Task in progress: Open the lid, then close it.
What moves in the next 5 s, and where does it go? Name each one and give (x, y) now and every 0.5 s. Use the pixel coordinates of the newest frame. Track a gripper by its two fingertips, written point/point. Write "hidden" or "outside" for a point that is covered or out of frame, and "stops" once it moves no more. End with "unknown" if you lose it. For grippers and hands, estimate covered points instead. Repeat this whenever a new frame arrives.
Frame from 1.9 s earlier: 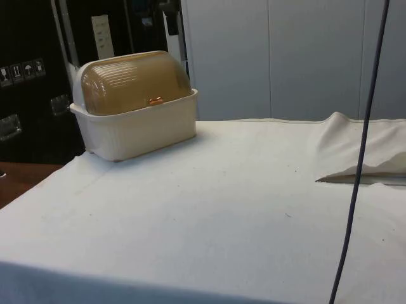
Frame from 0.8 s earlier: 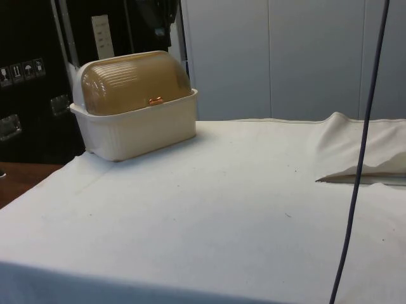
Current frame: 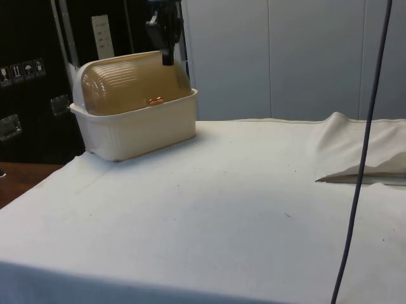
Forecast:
black robot gripper: (168, 65)/(167, 62) (171, 80)/(169, 77) (173, 89)/(172, 86) (175, 97)/(174, 95) (174, 100)/(174, 98) (173, 103)/(172, 101) (167, 108)/(167, 107) (165, 108)/(165, 106) (163, 107)/(164, 105) (159, 104)/(160, 103) (156, 99)/(157, 98)

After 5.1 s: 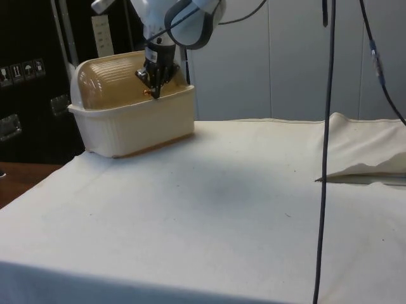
black robot gripper: (155, 98)/(156, 97) (151, 89)/(153, 88) (148, 83)/(150, 82) (144, 73)/(146, 73) (141, 64)/(143, 64) (138, 56)/(140, 56) (141, 64)/(143, 64) (142, 71)/(144, 71) (142, 72)/(144, 72) (139, 68)/(141, 68) (137, 64)/(139, 64)

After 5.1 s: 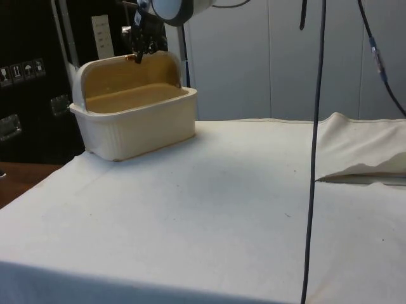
transparent ribbed lid with copper handle: (129, 73) (129, 73) (129, 73) (129, 73) (130, 74) (132, 74) (133, 75) (135, 77) (136, 80) (136, 83) (136, 84)
black robot gripper: (137, 63)/(139, 63) (132, 54)/(134, 54) (129, 54)/(130, 54) (125, 57)/(127, 57) (125, 60)/(126, 60) (126, 64)/(128, 64) (131, 68)/(133, 69) (137, 74)/(139, 74) (144, 81)/(147, 82) (149, 85)/(152, 86) (151, 85)/(154, 86)

